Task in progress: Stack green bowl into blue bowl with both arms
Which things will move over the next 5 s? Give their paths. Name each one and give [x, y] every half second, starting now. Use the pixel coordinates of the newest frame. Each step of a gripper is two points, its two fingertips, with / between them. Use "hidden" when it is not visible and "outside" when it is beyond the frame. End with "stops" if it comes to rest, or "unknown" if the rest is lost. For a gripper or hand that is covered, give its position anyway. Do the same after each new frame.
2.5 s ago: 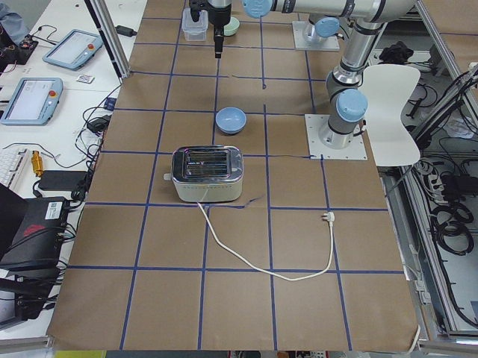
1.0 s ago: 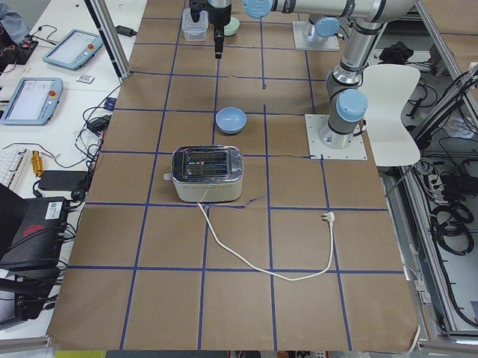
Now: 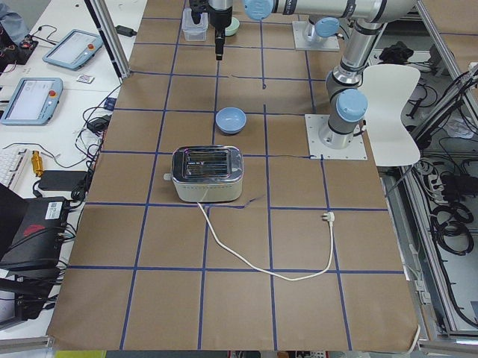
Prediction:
blue bowl: [231, 120] [231, 120] [231, 120] [230, 119] [229, 117] [225, 107] [221, 85] [221, 73] stops
robot's left gripper: [221, 62]/[221, 47] [224, 88]/[224, 72] [227, 122]/[226, 106] [232, 138]/[232, 123] [235, 140]/[235, 135] [226, 123]/[226, 122] [222, 93]/[222, 92] [225, 78]/[225, 78] [227, 79]/[227, 78] [226, 80]/[224, 73] [216, 78]/[214, 63]
robot's right gripper: outside outside outside [224, 3]/outside [224, 23]/[225, 13] [225, 32]/[226, 22] [226, 38]/[227, 28] [225, 37]/[225, 33] [223, 33]/[223, 32] [219, 26]/[219, 26] [213, 27]/[214, 26]

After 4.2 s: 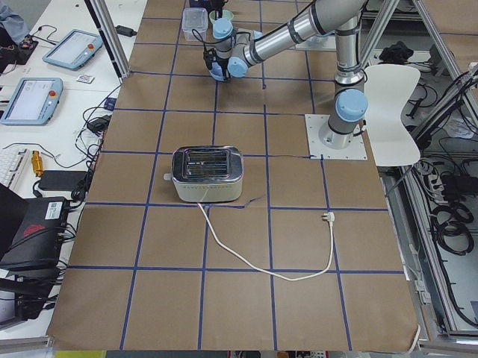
green bowl: [221, 19] hidden hidden hidden [218, 54] [221, 58] [221, 63] [222, 68] stops
robot's left gripper: [227, 79]/[227, 78] [222, 79]/[219, 66] [211, 78]/[212, 63] [210, 63]/[212, 49] [212, 61]/[214, 45] [213, 62]/[215, 46] stops
robot's right gripper: [221, 29]/[221, 28] [216, 26]/[216, 26] [212, 29]/[212, 28] [209, 46]/[210, 45] [211, 63]/[211, 62] [216, 69]/[216, 69] [219, 72]/[219, 71] [213, 71]/[219, 62] [201, 40]/[209, 29] [206, 11]/outside outside

